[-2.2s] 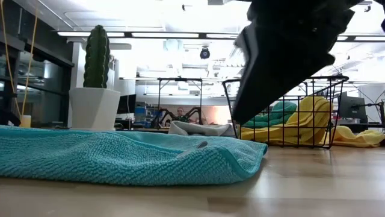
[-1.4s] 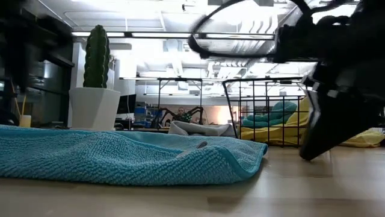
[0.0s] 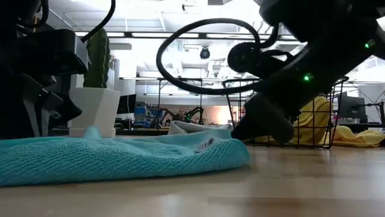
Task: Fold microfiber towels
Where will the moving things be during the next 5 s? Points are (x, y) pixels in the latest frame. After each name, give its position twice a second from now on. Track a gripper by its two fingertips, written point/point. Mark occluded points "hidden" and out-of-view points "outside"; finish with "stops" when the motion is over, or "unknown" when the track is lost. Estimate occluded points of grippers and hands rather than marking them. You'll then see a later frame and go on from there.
teal microfiber towel with tag: (117, 157) (107, 161) (99, 164) (92, 165) (89, 163) (95, 159) (107, 154) (114, 157) (114, 158) (113, 151) (136, 160)
black wire basket of towels: (285, 112) (285, 112) (285, 112) (284, 112) (276, 113) stops
robot's left gripper: (22, 159)/(22, 159) (10, 162)/(10, 162) outside outside outside outside (60, 151)/(60, 151) (34, 151)/(34, 151) (23, 150)/(23, 150) (74, 141)/(69, 139) (46, 124)/(23, 116)
robot's right gripper: (230, 140)/(231, 138) (189, 85)/(189, 85) (238, 146)/(239, 144) (202, 166)/(206, 161) (185, 141)/(192, 134) (185, 97)/(193, 91) (183, 99)/(186, 106) (201, 128)/(203, 133) (239, 165)/(239, 162) (250, 173)/(248, 169) (287, 168)/(281, 163)

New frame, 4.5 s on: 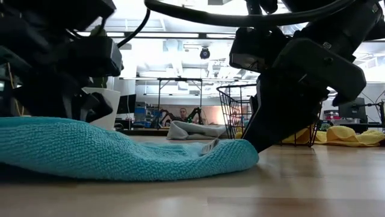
teal microfiber towel with tag: (113, 151) (136, 160) (150, 165) (150, 165) (150, 165) (150, 165) (150, 164) (153, 166) (155, 166) stops
robot's left gripper: (74, 141)/(69, 139) (46, 124)/(23, 116) outside outside outside outside outside outside outside outside outside
robot's right gripper: (250, 173)/(248, 169) (287, 168)/(281, 163) (279, 123)/(273, 125) (257, 108)/(254, 113) (235, 151)/(233, 150) (234, 158)/(230, 155) (231, 162)/(230, 161) (235, 147)/(234, 147) (244, 151)/(238, 151) (245, 143)/(237, 147) (249, 150)/(243, 152)

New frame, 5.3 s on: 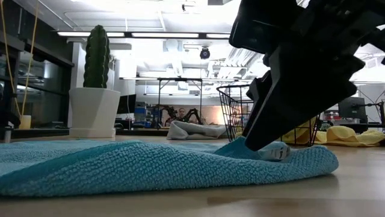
teal microfiber towel with tag: (156, 167) (156, 167) (174, 143) (174, 141) (173, 129) (162, 108) (151, 111) (159, 133) (159, 137) (157, 140) (147, 149)
robot's left gripper: outside outside outside outside outside outside outside (8, 110)/(8, 110) (40, 105)/(40, 105) (34, 109)/(32, 110) (49, 87)/(38, 94)
robot's right gripper: (247, 148)/(240, 149) (237, 157)/(237, 157) (230, 83)/(230, 83) (233, 77)/(233, 77) (240, 70)/(240, 70) (273, 9)/(273, 9) (237, 61)/(237, 61) (249, 92)/(249, 92) (251, 99)/(251, 99) (250, 100)/(250, 101) (238, 81)/(252, 88)

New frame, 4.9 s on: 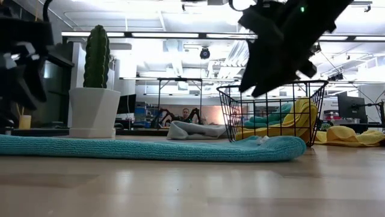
robot's left gripper: (45, 96)/(35, 103) (57, 35)/(28, 18) (94, 8)/outside outside outside outside outside outside (94, 19)/(75, 4) (99, 18)/(79, 3) (99, 18)/(79, 2)
robot's right gripper: (240, 94)/(252, 98) (227, 28)/(241, 41) (159, 13)/(171, 28) outside outside/(164, 3) outside/(164, 3) outside/(164, 3) outside/(164, 6) (166, 5)/(183, 24) (283, 100)/(307, 101) (256, 140)/(279, 139)

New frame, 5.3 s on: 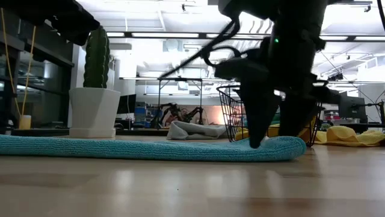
teal microfiber towel with tag: (147, 149) (173, 148) (224, 145) (210, 136) (189, 132) (157, 135) (144, 133) (133, 143) (131, 146) stops
robot's left gripper: (99, 18)/(79, 3) (99, 17)/(80, 2) (97, 19)/(78, 2) (63, 98)/(45, 94) (65, 150)/(65, 150) (68, 143)/(68, 143) (69, 143)/(69, 143) (71, 142)/(71, 142) (54, 107)/(54, 107) (51, 73)/(51, 73) (53, 80)/(53, 80)
robot's right gripper: (253, 147)/(278, 149) (272, 162)/(283, 162) (335, 130)/(335, 130) (280, 90)/(280, 90) (200, 67)/(200, 67) (144, 88)/(144, 88) (120, 79)/(123, 82) (100, 33)/(118, 64) (143, 33)/(165, 55) (209, 125)/(235, 134) (198, 142)/(226, 156)

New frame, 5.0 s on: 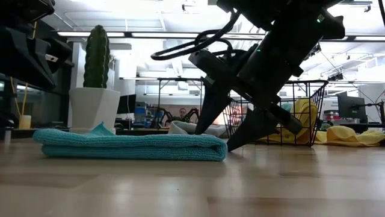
teal microfiber towel with tag: (131, 146) (155, 144) (180, 141) (183, 138) (171, 134) (161, 132) (151, 134) (142, 137) stops
robot's left gripper: (53, 80)/(53, 80) (63, 79)/(63, 79) (52, 88)/(52, 88) (97, 140)/(97, 140) (113, 146)/(113, 146) (113, 146)/(113, 146) (114, 146)/(114, 146) (114, 145)/(114, 145) (98, 106)/(98, 106) (117, 75)/(114, 75) (134, 113)/(105, 135)
robot's right gripper: (198, 142)/(226, 156) (204, 151)/(219, 158) (243, 129)/(244, 129) (226, 101)/(226, 101) (206, 91)/(206, 91) (169, 105)/(169, 105) (146, 110)/(146, 110) (136, 97)/(147, 107) (164, 71)/(181, 82) (170, 59)/(188, 70) (162, 43)/(179, 56)

